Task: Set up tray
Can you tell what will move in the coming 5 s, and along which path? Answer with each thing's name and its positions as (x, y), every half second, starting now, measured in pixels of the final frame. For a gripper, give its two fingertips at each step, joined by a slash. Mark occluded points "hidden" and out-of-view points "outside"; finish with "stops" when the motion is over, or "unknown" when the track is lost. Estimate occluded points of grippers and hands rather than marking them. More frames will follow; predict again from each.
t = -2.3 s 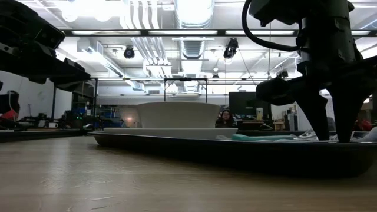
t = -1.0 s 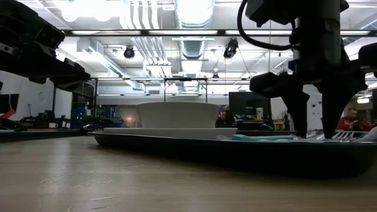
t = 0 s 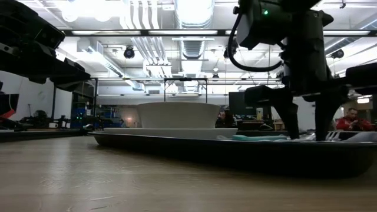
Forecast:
metal spoon: (297, 138) (289, 138) (285, 138) stops
metal fork: (316, 139) (307, 139) (303, 139) stops
table knife: (343, 140) (334, 140) (329, 140) stops
robot's right gripper: (297, 148)/(316, 149) (292, 147)/(309, 148) (282, 135)/(301, 136) (247, 98)/(262, 103) (220, 62)/(224, 70) (197, 26)/(197, 35) outside/(171, 6) outside/(170, 6) outside/(177, 2) outside outside

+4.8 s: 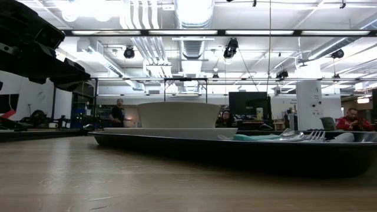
robot's right gripper: outside outside outside outside outside outside outside (312, 14)/(306, 17) (306, 32)/(300, 35) (295, 57)/(291, 58) (291, 66)/(288, 65)

